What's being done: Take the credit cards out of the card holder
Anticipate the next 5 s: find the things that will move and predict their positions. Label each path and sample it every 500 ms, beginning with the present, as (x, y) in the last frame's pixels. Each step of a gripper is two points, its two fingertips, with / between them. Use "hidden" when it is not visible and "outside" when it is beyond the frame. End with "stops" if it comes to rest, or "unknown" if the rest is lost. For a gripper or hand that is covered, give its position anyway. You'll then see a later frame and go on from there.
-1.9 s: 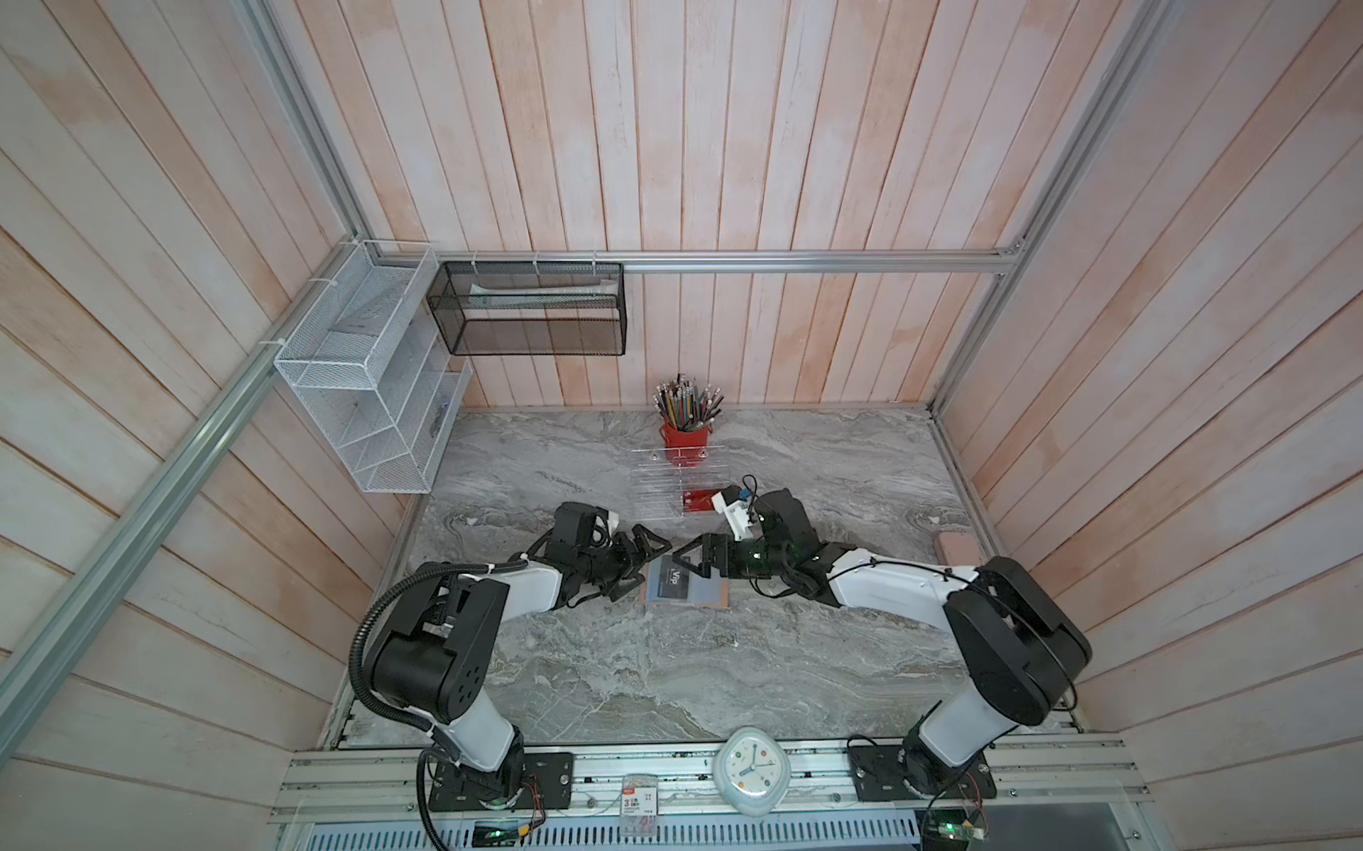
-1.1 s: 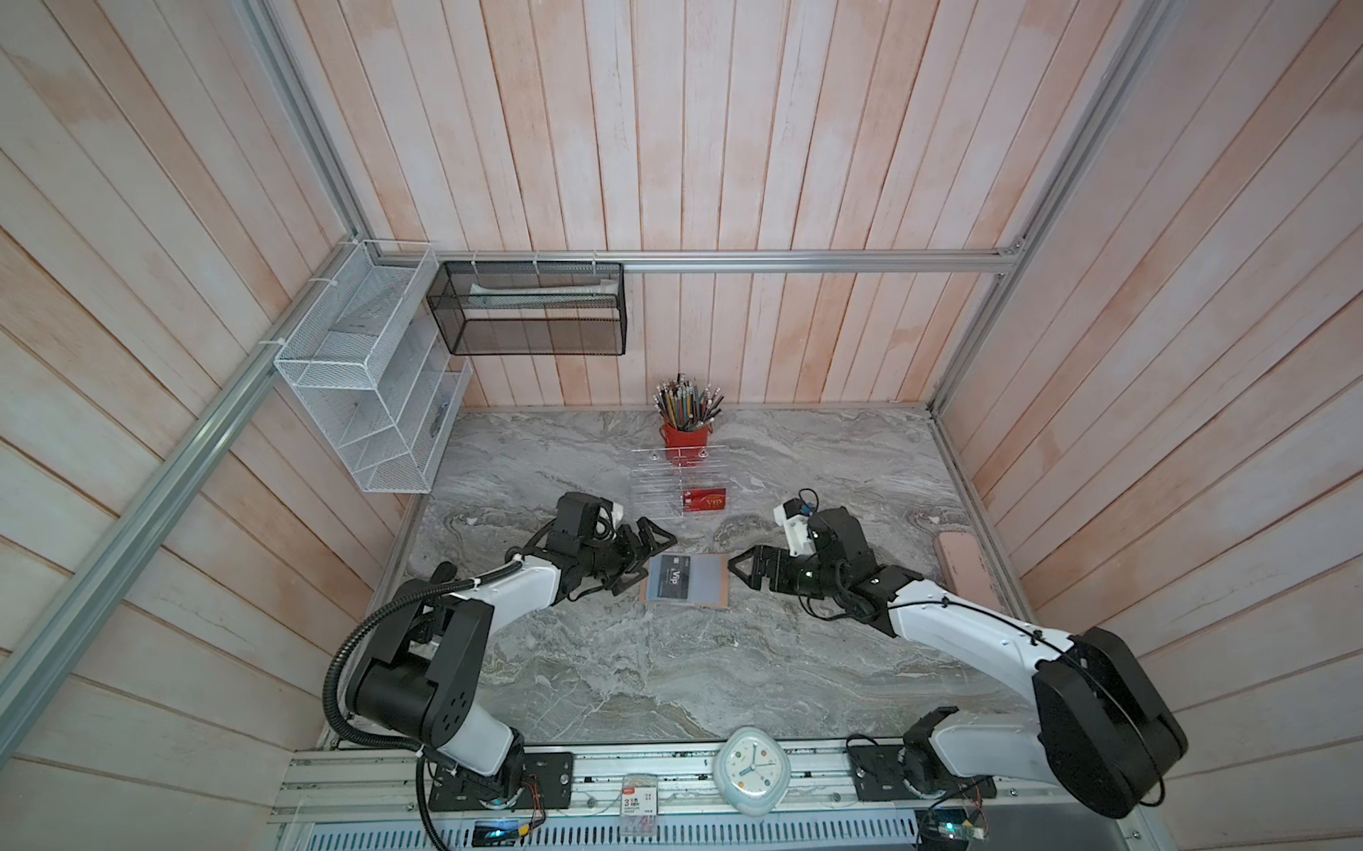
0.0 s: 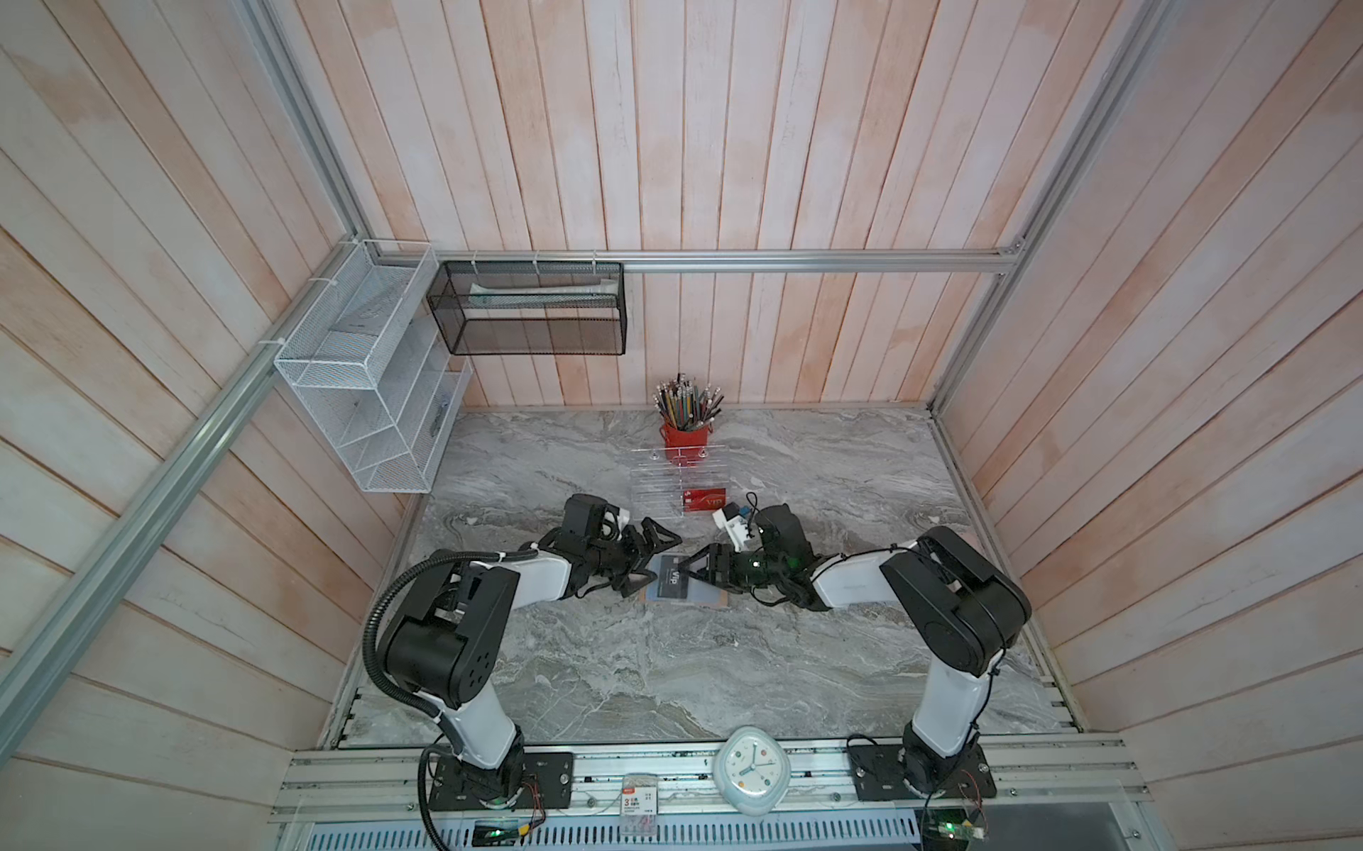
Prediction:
black credit card: (673, 577) (673, 577) (673, 577) (673, 577) (673, 577) (673, 577) (673, 577) (676, 575) (682, 574) (692, 571) (707, 557)
robot's right gripper: (679, 568)/(696, 575) (679, 568)/(694, 576) (678, 570)/(688, 576) (680, 570)/(687, 575) (680, 570)/(687, 574) (682, 569)/(686, 572) (683, 570)/(684, 570) (686, 569)/(686, 569) (692, 570)/(693, 571) (703, 568)/(704, 569) (713, 549)/(714, 549)

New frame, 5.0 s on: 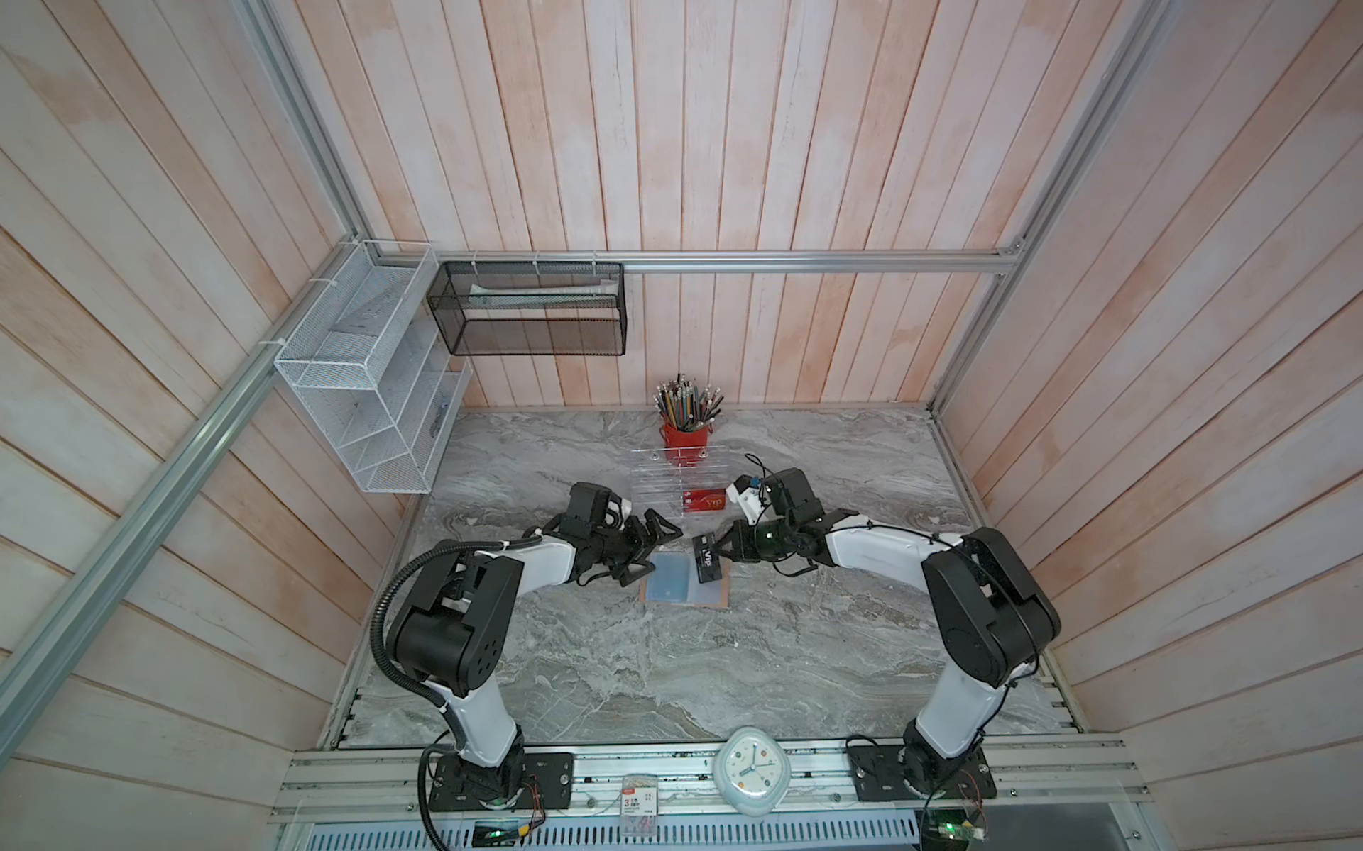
black credit card: (707, 557) (724, 519) (720, 521) (711, 537) (682, 523) (647, 490) (647, 497) (647, 504) stops
robot's left gripper: (655, 565)/(681, 533) (652, 558)/(680, 527) (645, 522)/(678, 495) (646, 536)/(674, 504) (660, 551)/(675, 505) (657, 542)/(670, 491) (660, 536)/(669, 491) (666, 531)/(673, 500) (674, 530)/(678, 512) stops
robot's right gripper: (713, 549)/(714, 549) (723, 509)/(724, 509) (713, 517)/(715, 516) (696, 543)/(697, 542) (705, 537)/(706, 535) (694, 524)/(695, 522) (697, 531)/(698, 529) (691, 531)/(691, 529) stops

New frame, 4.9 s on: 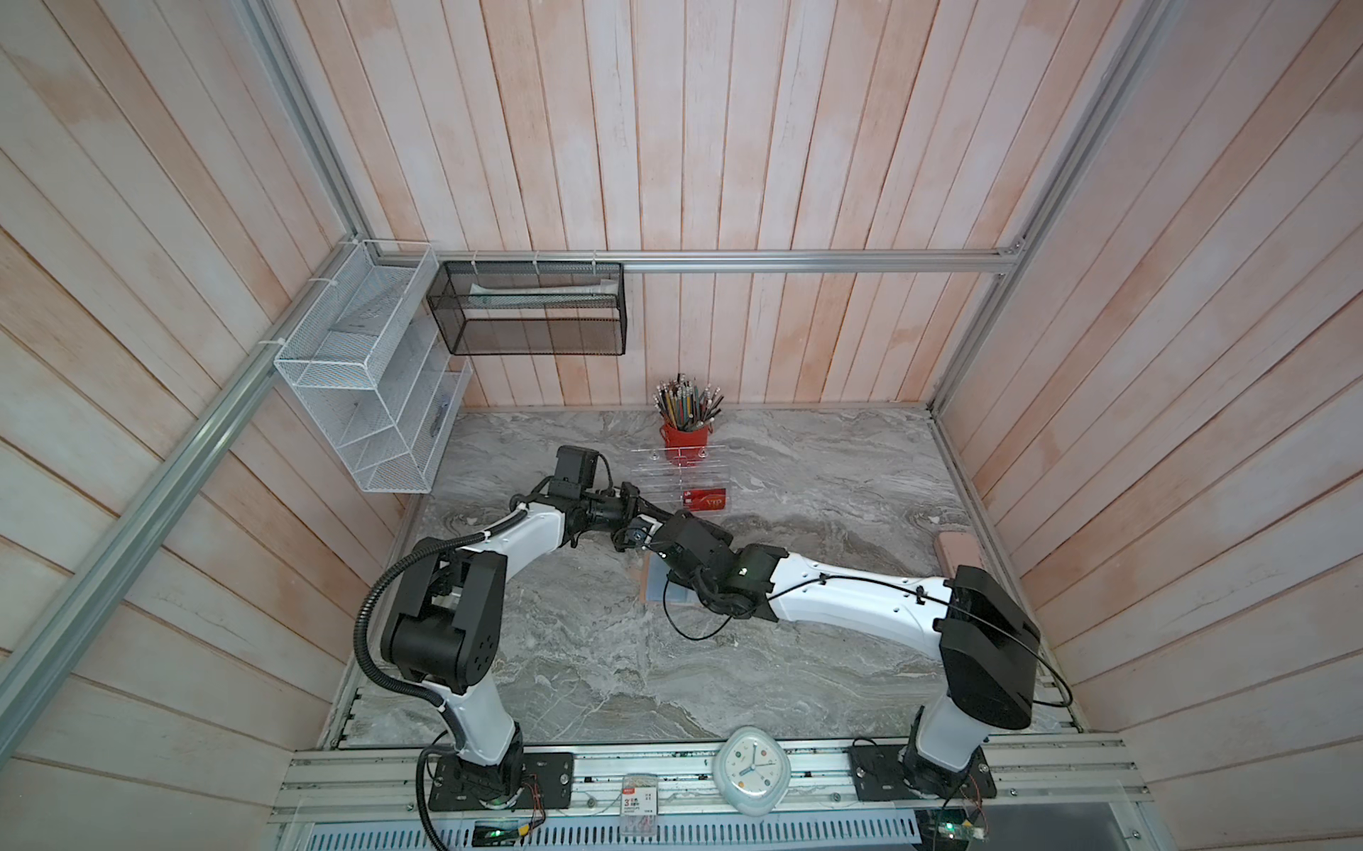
black credit card: (643, 511) (643, 512) (655, 511) (674, 498) (680, 484) stops
robot's left gripper: (677, 527)/(678, 519) (677, 526)/(677, 524) (678, 523)/(678, 521) (672, 502)/(672, 500) (669, 484)/(669, 483) stops
robot's right gripper: (686, 534)/(687, 532) (687, 533)/(687, 532) (687, 529)/(696, 516) (697, 496)/(750, 469) (683, 464)/(731, 479) (680, 471)/(713, 494) (682, 467)/(698, 492) (686, 472)/(695, 490) (685, 478)/(690, 487) stops

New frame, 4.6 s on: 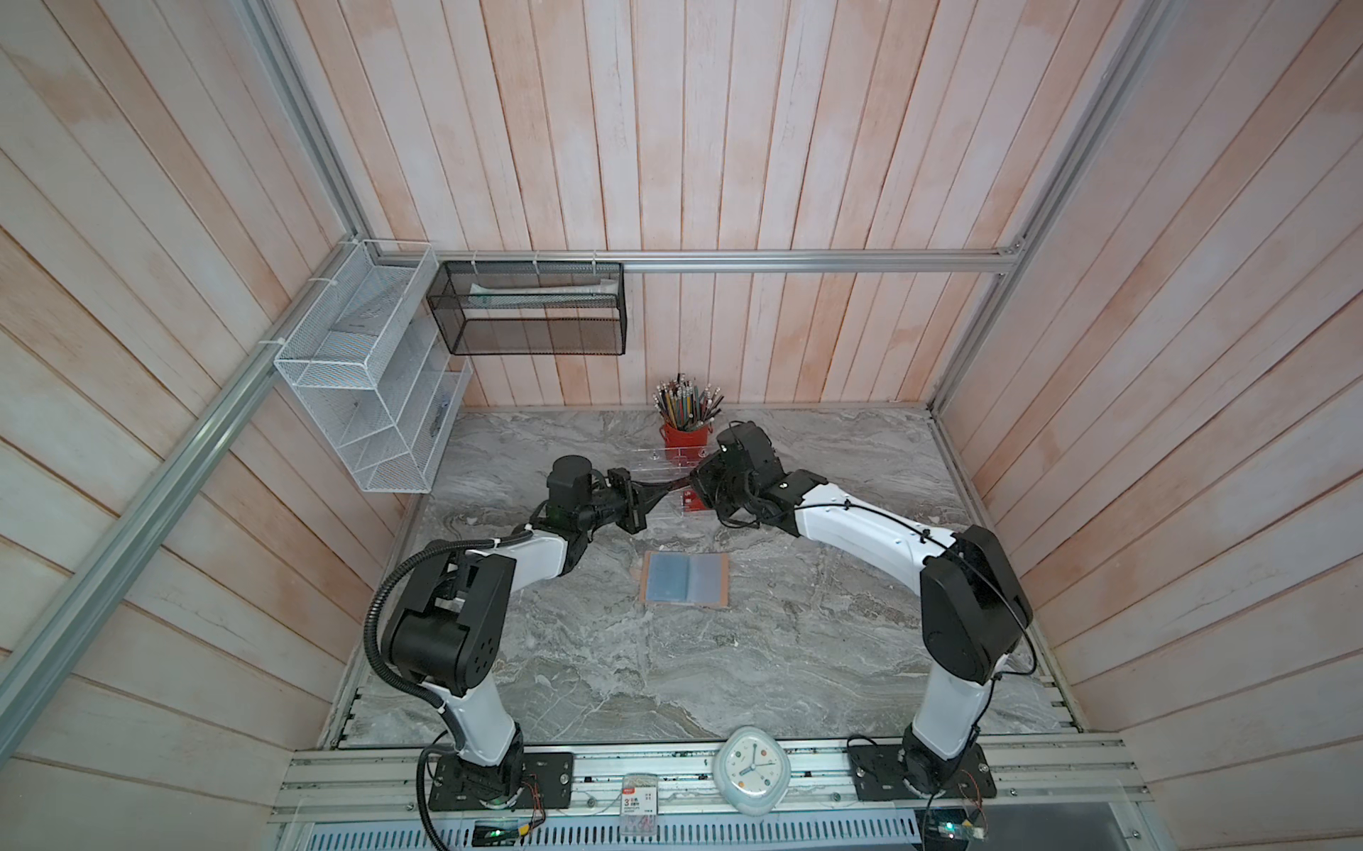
black credit card: (675, 485) (678, 483) (682, 482) (689, 477) (704, 469) (716, 465) stops
robot's left gripper: (671, 487)/(671, 485) (672, 488)/(672, 486) (667, 503)/(666, 480) (650, 511)/(650, 463) (641, 510)/(645, 462) (631, 516)/(639, 470) stops
robot's right gripper: (689, 477)/(691, 482) (689, 477)/(690, 478) (691, 478)/(691, 479) (696, 472)/(697, 474) (703, 453)/(703, 455) stops

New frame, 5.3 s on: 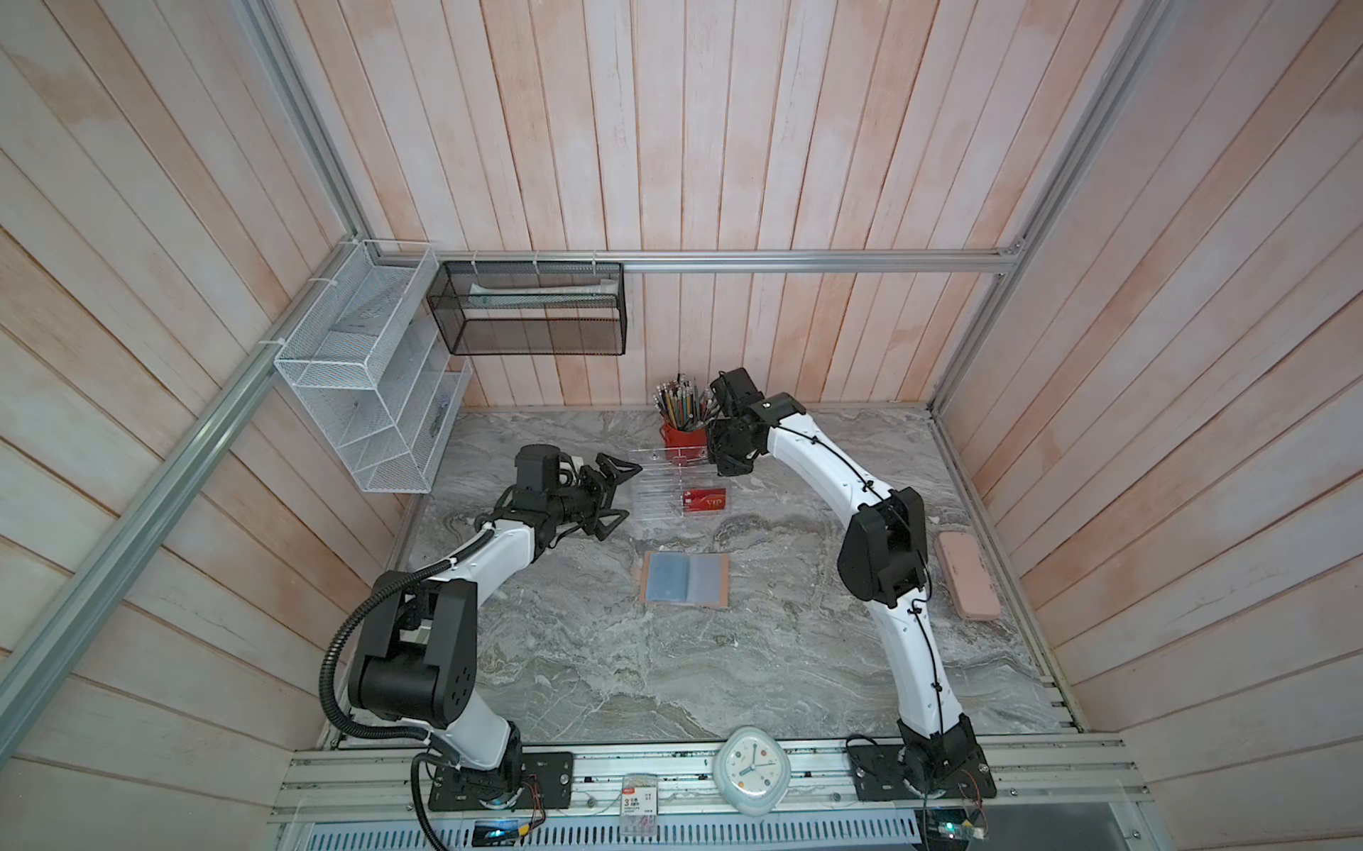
robot's right gripper: (711, 460)/(711, 461) (711, 462)/(711, 464) (709, 469)/(710, 470) (707, 471)/(707, 473) (705, 469)/(705, 470) (705, 463)/(706, 468) (705, 461)/(707, 469) (704, 459)/(707, 469) (702, 453)/(707, 468) (697, 444)/(705, 464) (693, 423)/(719, 465)

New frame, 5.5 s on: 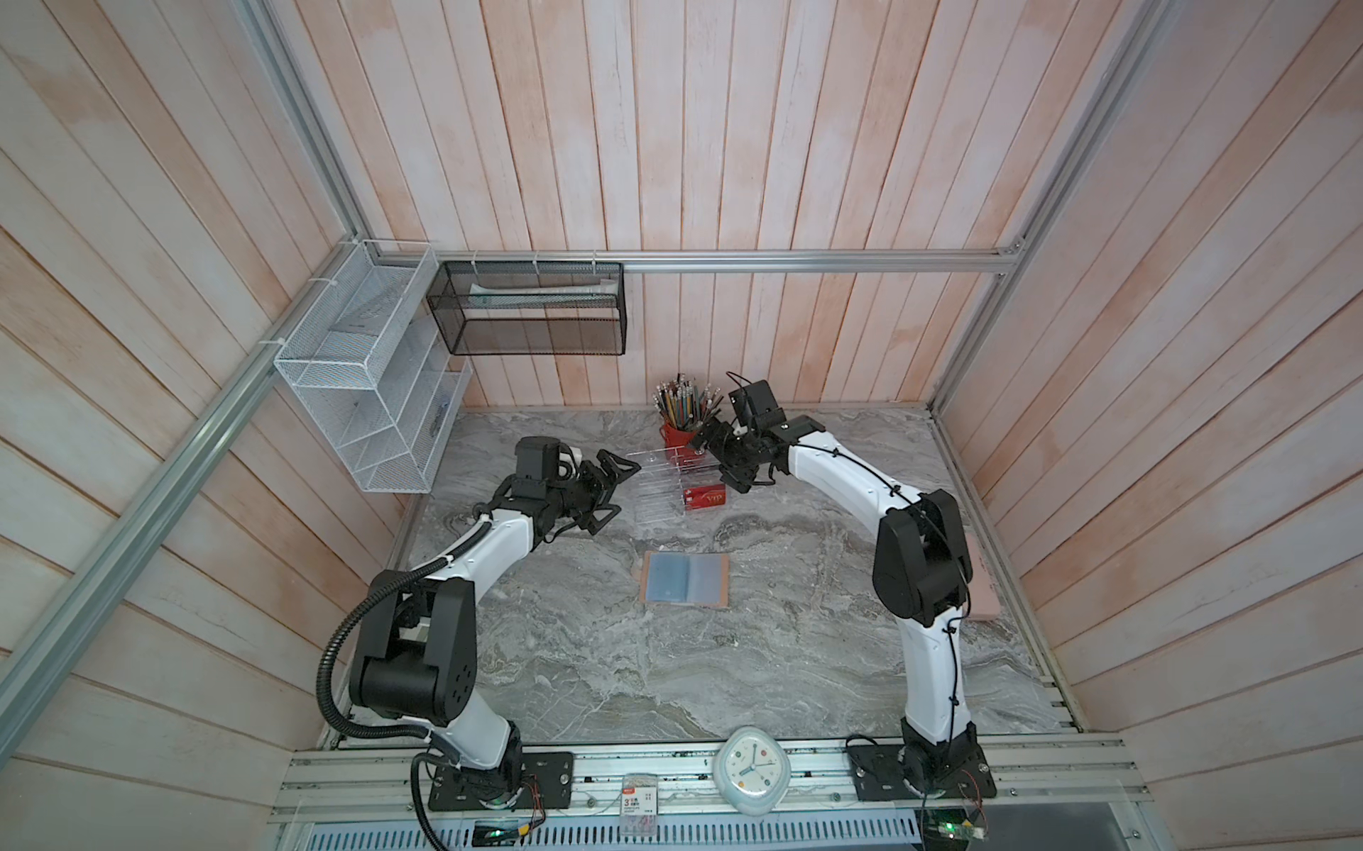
robot's left gripper: (620, 507)/(640, 468) (621, 507)/(640, 468) (620, 505)/(640, 467) (619, 507)/(639, 468) (620, 507)/(640, 469) (611, 479)/(629, 441) (616, 477)/(633, 441) (614, 461)/(628, 425) (616, 462)/(629, 426) (626, 464)/(639, 428) (626, 474)/(639, 438)
robot's right gripper: (686, 445)/(719, 477) (676, 441)/(711, 468) (670, 446)/(705, 471) (663, 430)/(698, 455) (663, 433)/(698, 456) (700, 439)/(738, 459) (755, 461)/(783, 486) (741, 426)/(755, 455) (724, 424)/(733, 454) (720, 449)/(729, 481) (714, 461)/(724, 492)

